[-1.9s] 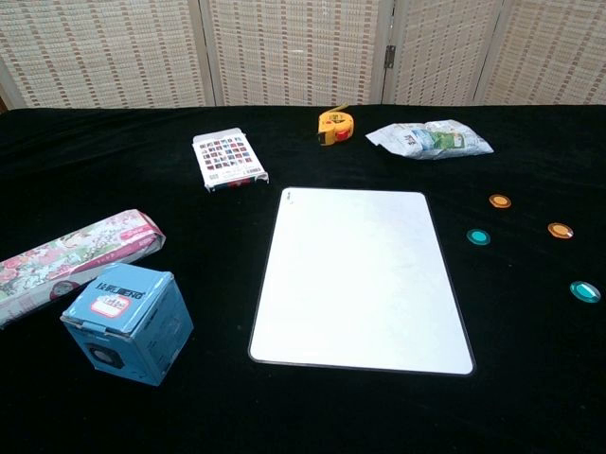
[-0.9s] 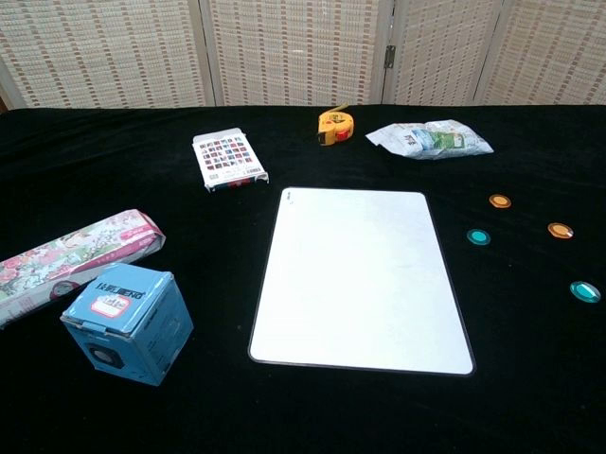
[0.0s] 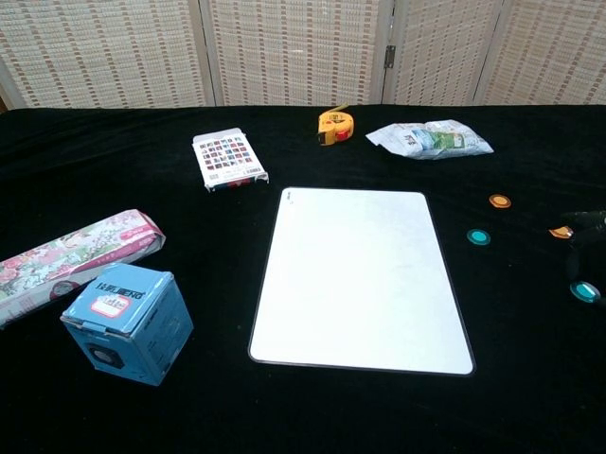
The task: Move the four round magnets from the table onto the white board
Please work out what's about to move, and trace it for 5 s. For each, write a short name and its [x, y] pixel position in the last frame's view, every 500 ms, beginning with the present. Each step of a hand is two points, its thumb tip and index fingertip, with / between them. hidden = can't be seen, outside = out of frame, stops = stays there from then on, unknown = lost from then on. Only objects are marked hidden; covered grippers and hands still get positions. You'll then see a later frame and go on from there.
teal round magnet: [585, 291] [587, 293] [524, 267] [399, 288] [355, 311] [347, 316] stops
teal round magnet: [478, 236] [478, 236] [478, 236] hidden hidden [478, 236] [478, 236] [478, 236] [476, 236] [473, 232] [430, 282]
five-fingered robot hand: [597, 302]/[573, 278] [598, 305]/[578, 283] [534, 279]/[512, 256] [412, 298]/[381, 273] [374, 307]/[323, 267] [448, 255]/[412, 221] [483, 243]/[458, 218] [485, 244]/[467, 227] [483, 245]/[467, 228] [480, 243]/[463, 224] [441, 295]/[417, 274]

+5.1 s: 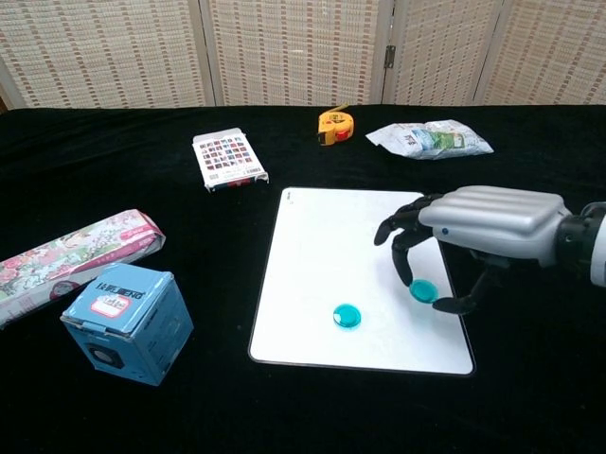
teal round magnet: [423, 290] [403, 313] [390, 322] stops
orange round magnet: hidden hidden [561, 231] [561, 231] [561, 231] [559, 230] [557, 228] [542, 224] [441, 231] [363, 250] [347, 259]
five-fingered robot hand: [435, 304]/[409, 283] [415, 325]/[389, 305] [409, 321]/[373, 297] [466, 249]/[429, 216] [569, 229]/[545, 205] [569, 236]/[549, 215] [563, 239]/[546, 220] [546, 235]/[531, 217] [444, 244]/[428, 227] [367, 262]/[347, 242] [354, 265]/[321, 236]

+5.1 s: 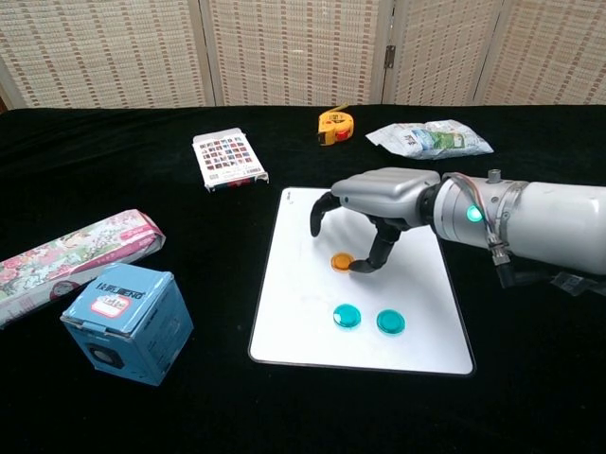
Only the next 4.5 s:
orange round magnet: hidden [500, 201] [500, 201] [500, 201] [499, 201] [484, 202] [425, 220] [381, 253] [376, 260] [375, 264]
five-fingered robot hand: [350, 266]/[314, 235] [452, 199]/[428, 172] [508, 209]/[491, 187] [508, 210]/[494, 193] [504, 209]/[491, 193] [488, 211]/[475, 194] [427, 233]/[413, 215] [386, 267]/[369, 250] [383, 269]/[359, 248] [411, 230]/[381, 199]

